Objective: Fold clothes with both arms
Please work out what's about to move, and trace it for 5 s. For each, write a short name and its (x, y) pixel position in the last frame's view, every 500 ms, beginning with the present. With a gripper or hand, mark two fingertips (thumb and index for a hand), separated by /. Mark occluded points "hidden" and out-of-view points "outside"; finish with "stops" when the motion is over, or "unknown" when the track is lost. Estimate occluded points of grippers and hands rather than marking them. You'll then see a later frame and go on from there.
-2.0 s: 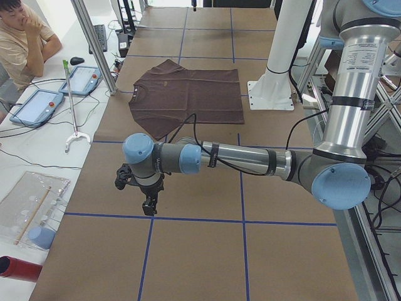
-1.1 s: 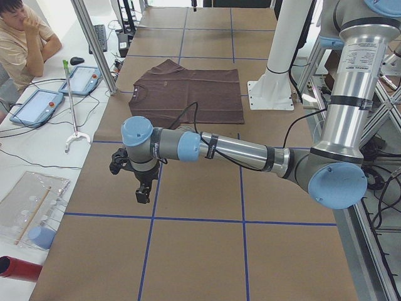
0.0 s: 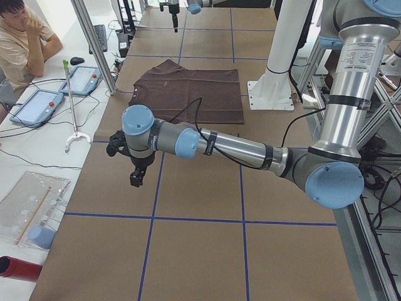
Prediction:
human hand: (23, 24)/(26, 17) (20, 24)/(25, 16) (19, 25)/(24, 17) (17, 25)/(22, 17) (15, 24)/(19, 16) stops
robot's left gripper: (140, 183)/(150, 163) (138, 179)/(149, 160) (136, 176)/(148, 156) (140, 174)/(152, 155) (142, 174)/(153, 155) (143, 172)/(155, 154) (144, 172)/(156, 153) (147, 171)/(159, 153) (148, 169)/(160, 150) (155, 158)/(164, 140) (160, 139)/(163, 124)
robot's right gripper: (177, 32)/(176, 28) (170, 43)/(170, 38) (167, 55)/(170, 50) (168, 61)/(172, 56) (169, 62)/(172, 57) (169, 61)/(170, 59) (167, 60)/(167, 60) (163, 69)/(164, 69) (162, 74)/(163, 74) (160, 73)/(164, 68) (164, 60)/(168, 56)

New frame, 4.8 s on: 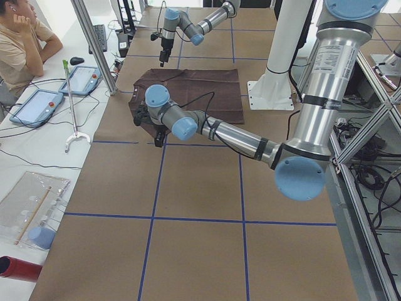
human hand: (14, 22)/(16, 15) (15, 22)/(17, 15) (16, 23)/(18, 15) (16, 23)/(19, 15) (18, 23)/(21, 15) (20, 22)/(25, 15) (18, 22)/(22, 15) (19, 23)/(25, 15) stops
robot's left gripper: (161, 145)/(166, 128) (155, 139)/(157, 126) (153, 142)/(154, 131) (157, 141)/(158, 133) (157, 142)/(158, 134) (157, 141)/(158, 135) (157, 132)/(157, 131) (155, 111)/(155, 110) (156, 106)/(156, 105) (158, 105)/(158, 101) (174, 105)/(174, 92)
robot's right gripper: (162, 67)/(167, 62) (166, 54)/(171, 51) (167, 53)/(172, 50) (167, 53)/(172, 50) (167, 53)/(172, 50) (167, 53)/(171, 50) (167, 52)/(171, 49) (167, 51)/(171, 48) (167, 51)/(171, 48) (167, 52)/(171, 49) (176, 60)/(181, 56)

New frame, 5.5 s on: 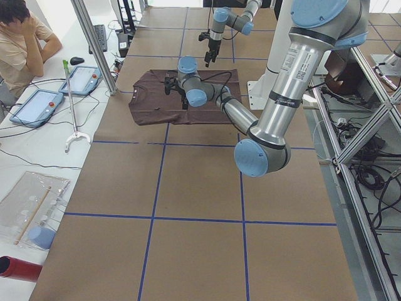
human hand: (21, 24)/(28, 16) (21, 24)/(29, 17) (22, 25)/(29, 18) (24, 27)/(29, 19) (25, 28)/(31, 21) (27, 30)/(34, 24) (29, 32)/(37, 26) (30, 33)/(39, 27) (31, 34)/(39, 28) (26, 32)/(33, 26) (17, 29)/(24, 22)
robot's left gripper: (184, 108)/(184, 95) (185, 108)/(185, 94) (185, 106)/(184, 92) (186, 105)/(185, 91) (189, 105)/(188, 91) (205, 105)/(202, 91) (228, 118)/(224, 106) (240, 124)/(235, 113) (242, 126)/(238, 116) stops
robot's right gripper: (207, 67)/(213, 62) (227, 72)/(233, 67) (232, 73)/(238, 68) (233, 73)/(238, 69) (236, 71)/(236, 71) (237, 69)/(237, 69) (239, 68)/(239, 68) stops

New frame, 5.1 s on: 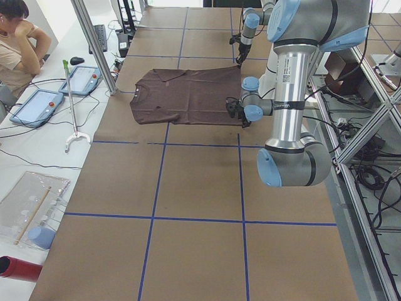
dark brown T-shirt: (189, 97) (190, 96) (192, 95) (191, 94) (189, 94) (179, 94) (174, 94) (171, 95) (169, 96) stops
human hand: (16, 29)/(23, 21) (22, 28)/(28, 20) (29, 27)/(33, 19) (32, 26)/(36, 18) (33, 25)/(35, 17) (34, 27)/(38, 20) (35, 28)/(40, 21) (36, 29)/(41, 22) (37, 29)/(43, 22) (36, 28)/(41, 21) (33, 27)/(38, 19)
robot's left gripper: (243, 127)/(239, 119) (242, 125)/(240, 122) (242, 121)/(242, 121) (249, 110)/(249, 109) (235, 102)/(235, 102) (194, 103)/(194, 103) (163, 105)/(163, 105) (149, 108)/(149, 107) (143, 112)/(143, 112) (141, 111)/(141, 107) (142, 111)/(141, 102)
robot's right gripper: (239, 67)/(239, 67) (239, 67)/(239, 67) (240, 67)/(240, 67) (244, 62)/(244, 62) (232, 58)/(232, 58) (202, 56)/(203, 56) (178, 53)/(178, 53) (166, 57)/(166, 57) (162, 61)/(162, 60) (156, 63)/(160, 60) (165, 62)/(171, 59)

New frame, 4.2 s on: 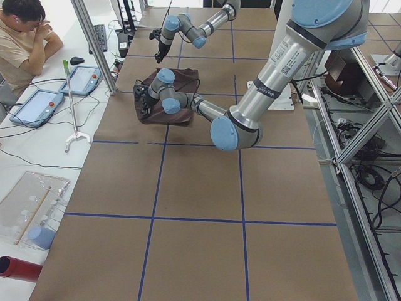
dark brown T-shirt: (167, 97) (167, 97) (167, 97) (167, 97) (167, 97) (167, 97) (168, 97) (168, 97) (184, 92) (208, 85) (228, 80)
human hand: (37, 29)/(43, 22) (35, 28)/(40, 20) (32, 27)/(36, 18) (31, 26)/(35, 17) (31, 25)/(35, 16) (31, 24)/(35, 14) (30, 24)/(32, 14) (29, 23)/(30, 13) (28, 24)/(26, 15) (27, 24)/(21, 16) (26, 24)/(18, 18)
robot's left gripper: (142, 112)/(142, 112) (141, 111)/(140, 102) (143, 113)/(143, 104) (153, 112)/(153, 102) (157, 108)/(157, 98) (158, 106)/(158, 96) (158, 106)/(158, 96) (158, 106)/(158, 97) (160, 102)/(160, 92) (170, 97)/(171, 80) (178, 99)/(177, 83)
robot's right gripper: (160, 62)/(160, 61) (157, 62)/(162, 59) (174, 63)/(180, 60) (189, 64)/(196, 61) (192, 69)/(199, 66) (192, 72)/(198, 69) (193, 72)/(197, 70) (195, 70)/(195, 70) (213, 62)/(213, 62) (248, 57)/(248, 57) (265, 59)/(266, 57)

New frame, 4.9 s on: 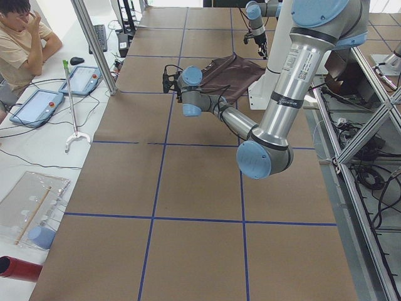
dark brown T-shirt: (228, 80) (228, 80) (227, 81) (227, 81) (226, 81) (226, 81) (222, 83) (212, 87) (195, 91) (191, 92) (190, 92)
robot's left gripper: (177, 98)/(177, 81) (192, 103)/(188, 89) (215, 101)/(210, 90) (222, 106)/(217, 97) (225, 108)/(221, 100) (224, 107)/(222, 103) (217, 107)/(217, 107) (185, 101)/(185, 101) (154, 97)/(153, 96) (158, 94)/(157, 89) (166, 92)/(165, 87)
robot's right gripper: (265, 59)/(266, 57) (244, 59)/(249, 54) (215, 50)/(223, 48) (209, 50)/(217, 48) (208, 51)/(216, 49) (208, 51)/(216, 49) (207, 51)/(215, 49) (204, 50)/(212, 49) (202, 52)/(210, 51) (205, 63)/(213, 61) (217, 77)/(219, 71)

